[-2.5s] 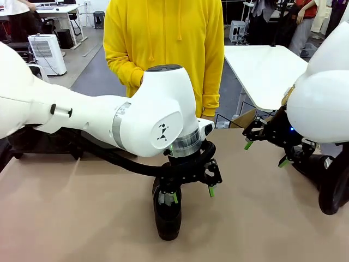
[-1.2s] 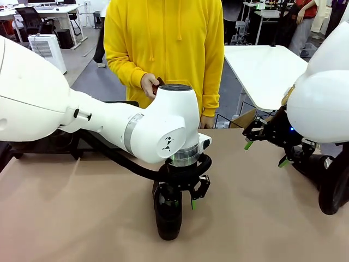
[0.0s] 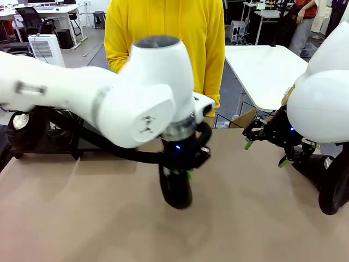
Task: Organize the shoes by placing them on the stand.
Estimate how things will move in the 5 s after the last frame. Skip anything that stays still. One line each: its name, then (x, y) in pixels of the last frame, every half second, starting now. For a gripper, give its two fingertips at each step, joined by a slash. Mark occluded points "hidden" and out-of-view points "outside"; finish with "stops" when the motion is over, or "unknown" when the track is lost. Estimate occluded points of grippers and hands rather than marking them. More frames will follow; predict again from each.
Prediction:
black leather shoe: (174, 168) (120, 144) (85, 126) (83, 119) (90, 119) (94, 121) stops
robot's left gripper: (187, 174)/(185, 174) (112, 149)/(111, 149) (89, 131)/(87, 131) (89, 123)/(88, 122) (97, 121)/(96, 121) (100, 122)/(98, 122) (108, 122)/(94, 120) (118, 111)/(92, 111) (115, 116)/(91, 115) (124, 102)/(98, 99) (156, 105)/(128, 106)

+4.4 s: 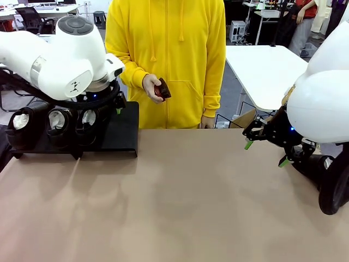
robot's left gripper: (120, 110)/(95, 107) (149, 100)/(121, 99) (157, 107)/(129, 107) (157, 107)/(129, 107) (159, 110)/(131, 111) (157, 108)/(129, 109) stops
robot's right gripper: (279, 164)/(248, 147) (279, 164)/(248, 147) (286, 167)/(254, 153) (303, 172)/(272, 162) (300, 174)/(268, 165) (333, 188)/(305, 191) (345, 164)/(320, 170) (344, 164)/(319, 170) (342, 162)/(316, 171) (342, 164)/(315, 172) (334, 173)/(308, 178)

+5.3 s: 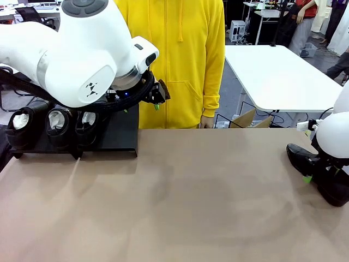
black leather shoe: (320, 174) (320, 174) (320, 174) (311, 173) (296, 171) (281, 169) (260, 178) (239, 186) (219, 192) (206, 195) (200, 198)
robot's right gripper: (331, 175)/(306, 180) (327, 178)/(311, 181) (322, 178)/(319, 179) (320, 179)/(319, 179) (321, 161)/(320, 161) (277, 176)/(275, 176) (233, 202)/(232, 203) (235, 198)/(234, 199) (213, 197)/(212, 197) (198, 196)/(196, 196) (199, 198)/(183, 196)

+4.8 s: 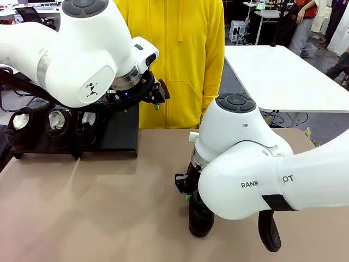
black leather shoe: (200, 198) (199, 199) (199, 199) (199, 199) (199, 199) (199, 199) (199, 199) (199, 199) (199, 198) (199, 198) (189, 186)
robot's left gripper: (157, 108)/(129, 109) (157, 108)/(129, 109) (157, 108)/(129, 109) (157, 108)/(129, 109) (157, 108)/(129, 109) (183, 129)/(154, 131) (215, 181)/(181, 179) (204, 192)/(172, 188) (197, 193)/(168, 189) (193, 203)/(176, 201) (189, 203)/(186, 202)
robot's right gripper: (197, 199)/(188, 198) (201, 194)/(176, 190) (205, 194)/(176, 189) (205, 195)/(175, 190) (213, 186)/(184, 180) (303, 152)/(270, 137) (292, 152)/(259, 139) stops

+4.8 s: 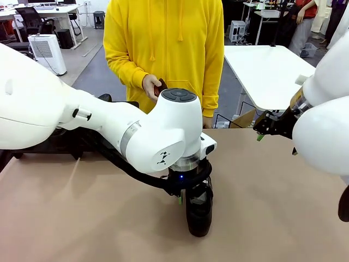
black leather shoe: (198, 198) (174, 169) (150, 139) (123, 117) (122, 117) stops
robot's left gripper: (190, 203)/(182, 202) (193, 201)/(192, 201) (167, 152)/(165, 152) (110, 124)/(109, 124) (110, 120)/(109, 120) (113, 119)/(112, 119) (115, 118)/(111, 119) (122, 111)/(106, 112) (134, 103)/(113, 103) (130, 105)/(109, 105) (131, 105)/(110, 105)

